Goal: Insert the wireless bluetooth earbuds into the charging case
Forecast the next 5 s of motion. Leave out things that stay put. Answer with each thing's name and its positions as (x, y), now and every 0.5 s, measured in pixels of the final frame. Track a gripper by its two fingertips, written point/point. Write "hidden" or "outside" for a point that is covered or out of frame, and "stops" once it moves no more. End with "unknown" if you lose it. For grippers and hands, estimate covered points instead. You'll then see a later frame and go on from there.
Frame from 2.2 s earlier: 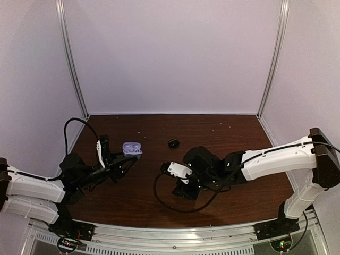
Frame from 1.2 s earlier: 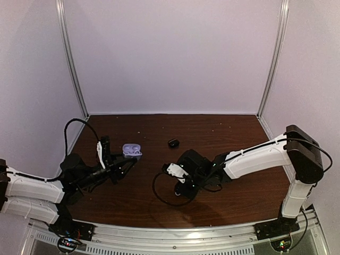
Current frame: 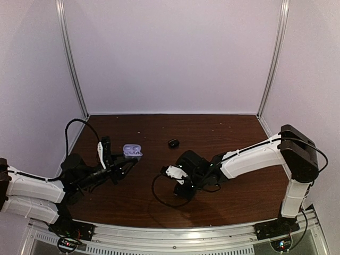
lavender charging case: (132, 152) (137, 158) (142, 164) (146, 167) (147, 169) (147, 169) (148, 169) (148, 168) (145, 163) (136, 153) (121, 142)
lavender clip earbud: (176, 194) (167, 171) (154, 165) (145, 170) (142, 170) (141, 171) (141, 172) (141, 169) (149, 155) (159, 155) (164, 178)
left gripper: (129, 155)/(137, 159) (134, 161)/(141, 166) (139, 166)/(144, 173) (142, 168)/(148, 176) (144, 170)/(149, 178) (145, 170)/(150, 178) (145, 170)/(150, 178) (145, 169)/(150, 177) (142, 165)/(148, 172) (133, 157)/(140, 162) (119, 147)/(127, 148)
right gripper: (174, 193)/(177, 193) (166, 171)/(168, 170) (153, 166)/(155, 163) (144, 171)/(146, 168) (141, 171)/(143, 168) (140, 172)/(142, 170) (140, 173)/(142, 170) (140, 170)/(142, 167) (149, 156)/(150, 153) (159, 156)/(160, 153) (163, 179)/(165, 176)

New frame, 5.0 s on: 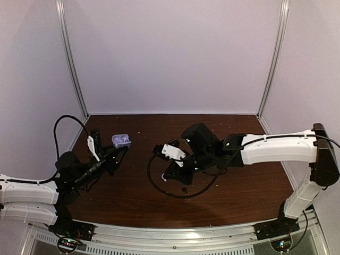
lavender charging case: (122, 141) (115, 145) (115, 147) (111, 144) (109, 144) (109, 144) (108, 143) (109, 143) stops
lavender clip earbud: (164, 177) (157, 198) (157, 201) (157, 201) hidden (157, 199) (157, 198) (157, 197) (159, 192) stops
left gripper: (120, 147)/(127, 148) (113, 150)/(121, 150) (114, 152)/(122, 152) (110, 149)/(118, 149) (108, 149)/(116, 148) (108, 149)/(116, 148) (107, 148)/(115, 148) (108, 148)/(116, 148) (109, 148)/(116, 148) stops
right gripper: (164, 177)/(165, 175) (155, 196)/(158, 194) (153, 193)/(160, 191) (149, 191)/(158, 186) (150, 204)/(160, 200) (158, 202)/(163, 198) (166, 200)/(172, 195) (158, 201)/(162, 194) (166, 188)/(171, 184) (163, 195)/(166, 189) (157, 198)/(160, 191)

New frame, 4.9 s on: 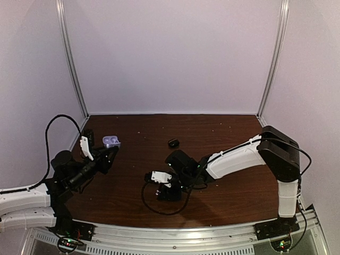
lavender charging case: (112, 142) (112, 144) (114, 145) (122, 145) (134, 143) (139, 142) (140, 140) (140, 139) (142, 142) stops
lavender clip earbud: (158, 193) (158, 193) (159, 191) (160, 167) (151, 138) (143, 138) (138, 141) (136, 141) hidden hidden hidden
left gripper: (110, 148)/(118, 147) (111, 149)/(119, 149) (113, 151)/(121, 151) (119, 150)/(128, 152) (130, 146)/(138, 151) (136, 144)/(144, 150) (138, 142)/(146, 148) (138, 142)/(146, 147) (140, 144)/(148, 150) stops
right gripper: (157, 198)/(160, 191) (157, 196)/(159, 192) (158, 192)/(160, 189) (159, 168)/(161, 166) (150, 139)/(152, 136) (142, 138)/(143, 136) (137, 142)/(139, 140) (135, 142)/(137, 140) (137, 146)/(139, 144) stops

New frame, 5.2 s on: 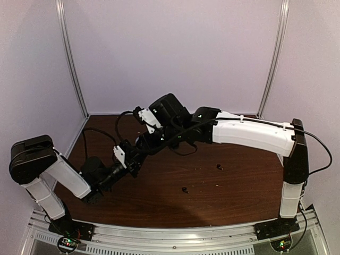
lavender charging case: (143, 143) (143, 144) (143, 144) (143, 144) (143, 143) (137, 134) (137, 136) (142, 143) (145, 147) stops
lavender clip earbud: hidden hidden hidden hidden (140, 146) (133, 137) (133, 139) hidden hidden hidden hidden
left gripper: (140, 146)/(148, 151) (140, 146)/(148, 152) (140, 146)/(148, 152) (140, 146)/(149, 152) (140, 145)/(149, 151) (134, 138)/(144, 143) (134, 140)/(144, 146) (138, 146)/(147, 153) (142, 149)/(151, 157) stops
right gripper: (138, 147)/(140, 145) (138, 148)/(140, 146) (139, 148)/(139, 145) (141, 146)/(137, 141) (146, 140)/(137, 131) (164, 136)/(153, 123) (157, 152)/(157, 127) (144, 171)/(151, 137) (140, 176)/(145, 141) (138, 176)/(143, 142) (137, 174)/(143, 141)

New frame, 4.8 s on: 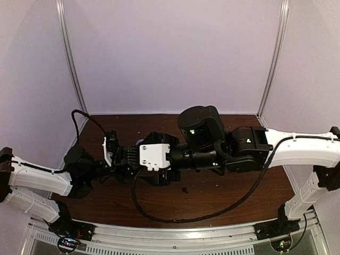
right gripper: (137, 176)/(142, 142) (137, 173)/(143, 141) (137, 174)/(142, 143) (137, 174)/(142, 141) (140, 170)/(146, 135) (146, 168)/(152, 137) (144, 170)/(151, 142) (144, 170)/(151, 143) (144, 166)/(153, 142) (144, 163)/(156, 140) (144, 159)/(157, 139)

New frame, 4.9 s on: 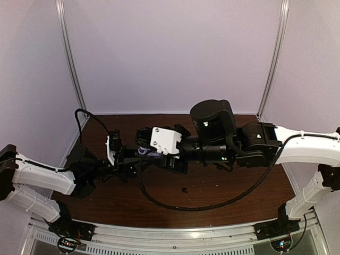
right gripper: (144, 160)/(157, 138) (144, 157)/(156, 140) (144, 155)/(156, 142) (143, 152)/(154, 144) (143, 152)/(150, 147) (143, 153)/(148, 149) (144, 154)/(147, 151) (145, 154)/(148, 151) (143, 155)/(147, 148) (145, 152)/(149, 134) (153, 155)/(156, 136)

